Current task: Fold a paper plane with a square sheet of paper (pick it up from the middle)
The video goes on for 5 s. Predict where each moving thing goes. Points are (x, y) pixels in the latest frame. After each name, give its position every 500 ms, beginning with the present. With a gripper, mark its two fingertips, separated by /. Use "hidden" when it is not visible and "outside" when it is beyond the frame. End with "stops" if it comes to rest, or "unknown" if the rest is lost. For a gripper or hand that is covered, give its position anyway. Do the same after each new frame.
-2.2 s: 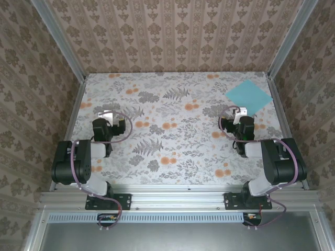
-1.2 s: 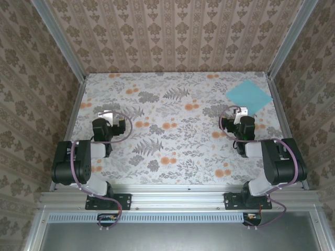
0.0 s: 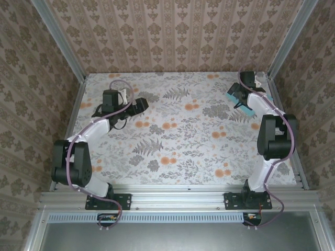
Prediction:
light blue square paper: (249, 97) (249, 97) (249, 98) (246, 98) (236, 101) (217, 108) (198, 120) (180, 132) (175, 138) stops
robot's left gripper: (134, 109)/(147, 104) (150, 106)/(161, 101) (155, 107)/(166, 101) (154, 110)/(165, 105) (152, 115)/(164, 110) (147, 117)/(159, 113) (142, 120)/(154, 116) (137, 126)/(149, 121) (134, 130)/(146, 125) stops
robot's right gripper: (234, 92)/(249, 102) (239, 93)/(252, 103) (237, 99)/(249, 108) (235, 101)/(247, 108) (223, 104)/(235, 110) (208, 112)/(221, 116) (193, 129)/(206, 130) (175, 147)/(188, 143) (170, 142)/(186, 138) (168, 139)/(184, 136) (168, 139)/(184, 137)

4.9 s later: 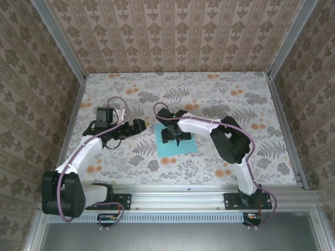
light blue square paper: (175, 138) (173, 136) (177, 134) (179, 131) (174, 125) (171, 123) (177, 134) (180, 136) (181, 137) stops
robot's left gripper: (134, 131)/(146, 126) (135, 133)/(146, 127) (135, 133)/(147, 128) (135, 133)/(147, 128) (135, 133)/(147, 128) (137, 129)/(148, 124) (150, 133)/(160, 129) (166, 137)/(170, 136) (175, 139)/(176, 139) (176, 142)/(177, 142) (178, 141)/(179, 141)
robot's right gripper: (168, 139)/(184, 137) (167, 137)/(182, 135) (170, 135)/(183, 135) (177, 133)/(184, 132) (171, 124)/(176, 124) (169, 128)/(173, 129) (177, 136)/(181, 138) (181, 138)/(185, 140) (182, 138)/(187, 140) (183, 138)/(190, 142) (185, 136)/(194, 138)

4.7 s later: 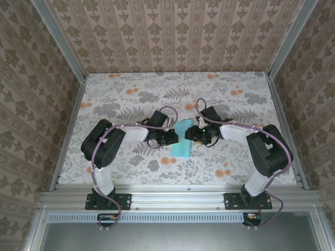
robot's left gripper: (177, 142)/(178, 142) (178, 140)/(180, 140) (178, 140)/(181, 139) (175, 134)/(179, 133) stops

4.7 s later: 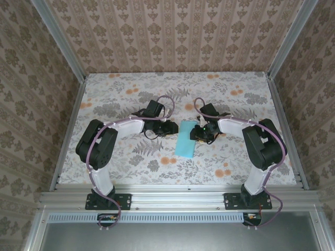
robot's left gripper: (174, 133)/(178, 132) (174, 133)/(178, 132) (174, 134)/(178, 133) (180, 134)/(183, 133) (180, 134)/(183, 134) (181, 135)/(184, 134) (181, 135)/(184, 134) (182, 136)/(185, 136) stops
robot's right gripper: (191, 139)/(197, 140) (191, 139)/(197, 140) (191, 139)/(197, 140) (191, 139)/(197, 140) (191, 139)/(197, 140) (191, 139)/(197, 140) (191, 140)/(197, 141) (191, 140)/(197, 140) (190, 139)/(197, 140) (193, 135)/(196, 137) (189, 138)/(190, 138)

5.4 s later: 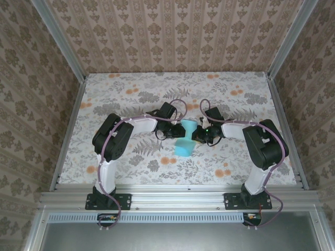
robot's right gripper: (192, 139)/(193, 139) (190, 132)/(191, 132) (192, 134)/(192, 134) (197, 130)/(198, 130) (191, 129)/(192, 129) (197, 127)/(197, 127) (203, 124)/(203, 124) (190, 136)/(190, 136) (191, 139)/(191, 139) (193, 145)/(193, 145) (185, 139)/(185, 139)

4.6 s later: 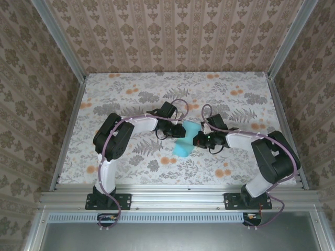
robot's right gripper: (193, 144)/(193, 144) (185, 140)/(186, 140) (186, 148)/(186, 148) (189, 157)/(189, 157) (183, 149)/(183, 149) (185, 156)/(185, 156) (190, 164)/(191, 165) (190, 142)/(190, 142) (193, 140)/(193, 140) (202, 137)/(204, 138) (198, 133)/(202, 136)

